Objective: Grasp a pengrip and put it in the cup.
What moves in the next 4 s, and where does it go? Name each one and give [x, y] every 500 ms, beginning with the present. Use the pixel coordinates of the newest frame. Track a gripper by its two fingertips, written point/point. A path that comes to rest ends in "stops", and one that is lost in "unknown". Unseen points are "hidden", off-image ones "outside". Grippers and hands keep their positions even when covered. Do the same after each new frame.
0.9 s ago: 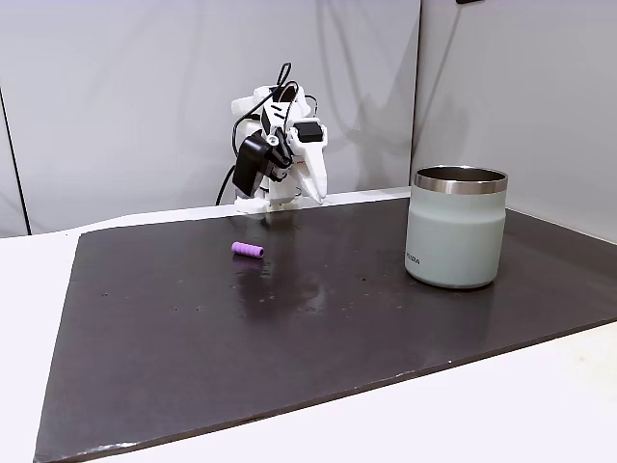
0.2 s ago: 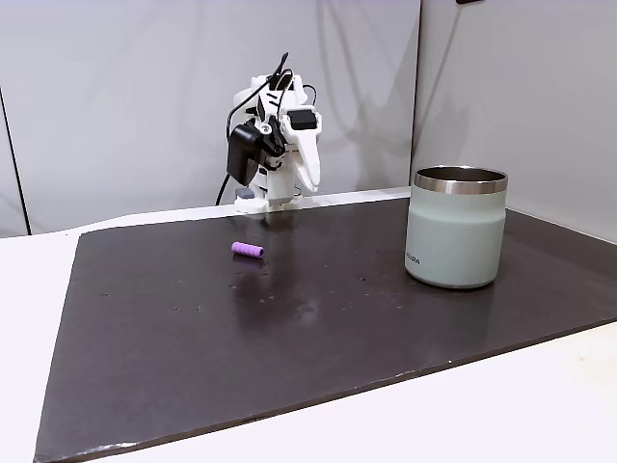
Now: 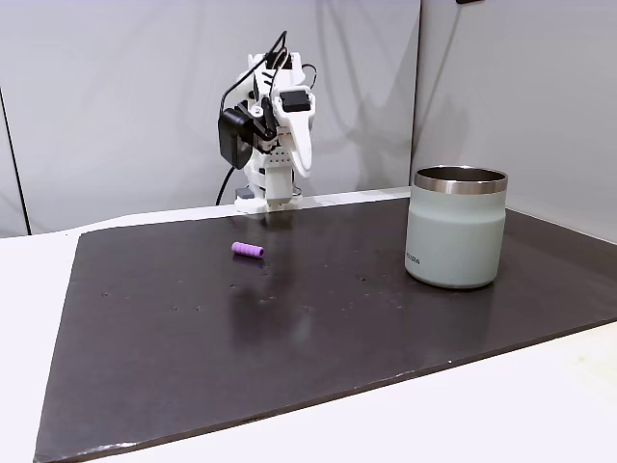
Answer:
purple pen grip: [248, 250] [248, 250] [248, 250] [248, 250] [279, 200] [318, 138] [366, 82] [436, 94] [466, 124]
white robot gripper: [307, 174]/[305, 176] [267, 192]/[273, 192] [236, 231]/[258, 220] [228, 262]/[252, 245] [265, 213]/[279, 200] [311, 144]/[315, 137] [365, 84]/[360, 82] [438, 94]/[428, 92] [469, 126]/[457, 123]

